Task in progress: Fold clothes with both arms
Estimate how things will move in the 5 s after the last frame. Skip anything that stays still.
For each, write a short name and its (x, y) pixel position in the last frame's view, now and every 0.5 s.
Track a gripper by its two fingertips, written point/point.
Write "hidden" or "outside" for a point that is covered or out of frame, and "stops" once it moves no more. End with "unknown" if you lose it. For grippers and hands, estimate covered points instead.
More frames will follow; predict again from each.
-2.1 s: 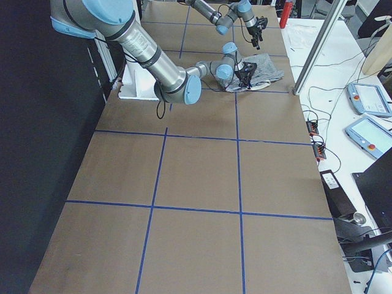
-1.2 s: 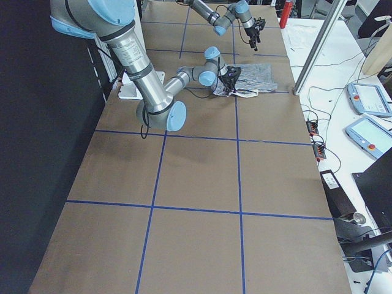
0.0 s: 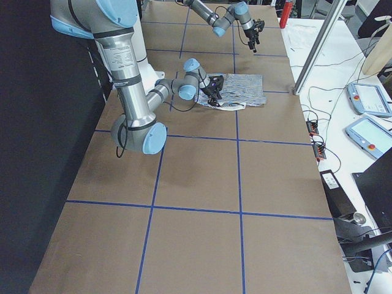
robot's right gripper: (221, 100)/(219, 106) (212, 88)/(213, 99) (199, 89)/(202, 97) (199, 94)/(201, 97) (201, 96)/(201, 97) (200, 102)/(200, 102) (197, 112)/(197, 112) (198, 100)/(199, 106) (204, 86)/(207, 97) (205, 95)/(207, 103) (203, 103)/(205, 109)

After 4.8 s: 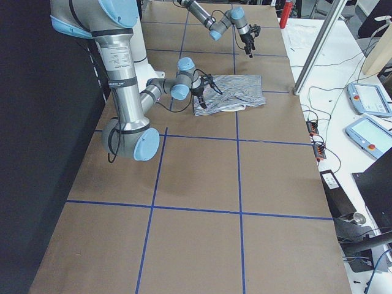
robot's right gripper: (204, 101)/(206, 108) (203, 105)/(205, 111) (202, 107)/(204, 113) (201, 107)/(202, 112) (201, 109)/(202, 111) (201, 112)/(201, 112) (200, 111)/(201, 114) (200, 111)/(200, 113) stops

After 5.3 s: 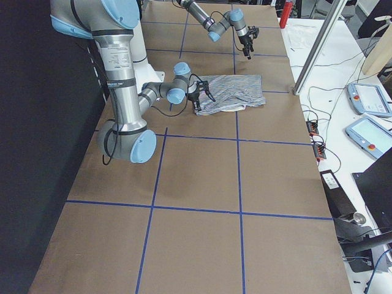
robot's right gripper: (200, 111)/(200, 111) (198, 112)/(198, 112) (189, 112)/(189, 112) (186, 110)/(186, 112) (194, 97)/(193, 106) (217, 87)/(217, 98) (235, 84)/(235, 95) (243, 88)/(242, 97) (243, 93)/(243, 100) (243, 98)/(242, 103) (242, 100)/(242, 101)

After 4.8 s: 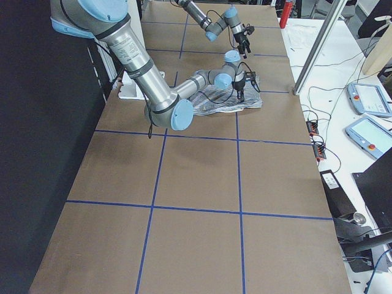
robot's left gripper: (250, 55)/(246, 60) (250, 55)/(246, 60) (249, 55)/(246, 60) (249, 55)/(245, 60) (249, 55)/(245, 60) (245, 54)/(242, 58) (223, 54)/(222, 57) (203, 65)/(206, 66) (197, 73)/(199, 74) (192, 76)/(194, 78) (192, 78)/(194, 79)
robot's right gripper: (243, 100)/(242, 102) (243, 100)/(243, 100) (242, 104)/(242, 104) (242, 109)/(242, 109) (245, 102)/(245, 109) (238, 91)/(239, 103) (225, 91)/(225, 105) (223, 93)/(222, 107) stops

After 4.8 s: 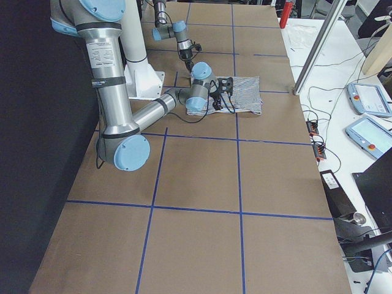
robot's right gripper: (223, 94)/(221, 108) (222, 95)/(221, 109) (222, 95)/(221, 109) (222, 95)/(221, 110) (222, 95)/(221, 110) (222, 95)/(221, 110) (223, 93)/(221, 108) (216, 90)/(211, 103) (202, 87)/(194, 97) (198, 94)/(189, 103) (197, 97)/(188, 105)

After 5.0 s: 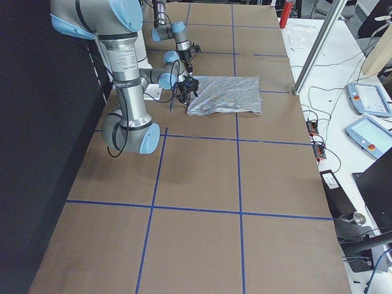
striped shirt: (224, 96) (224, 96) (224, 96) (224, 95) (225, 95) (225, 95) (225, 94) (224, 93) (211, 88) (203, 85) (205, 85)
robot's left gripper: (192, 79)/(192, 79) (192, 79)/(192, 80) (192, 80)/(192, 80) (192, 80)/(192, 80) (192, 80)/(192, 80) (192, 80)/(192, 80) (192, 80)/(192, 80) (191, 77)/(191, 77) (188, 62)/(188, 62) (183, 46)/(183, 46) (203, 48)/(203, 48)
robot's right gripper: (197, 97)/(188, 105) (196, 100)/(188, 107) (197, 101)/(188, 108) (196, 101)/(188, 108) (197, 101)/(189, 108) (195, 103)/(193, 105) (195, 103)/(195, 103) (197, 97)/(197, 98) (193, 82)/(193, 82) (184, 74)/(184, 74) (195, 75)/(195, 75)

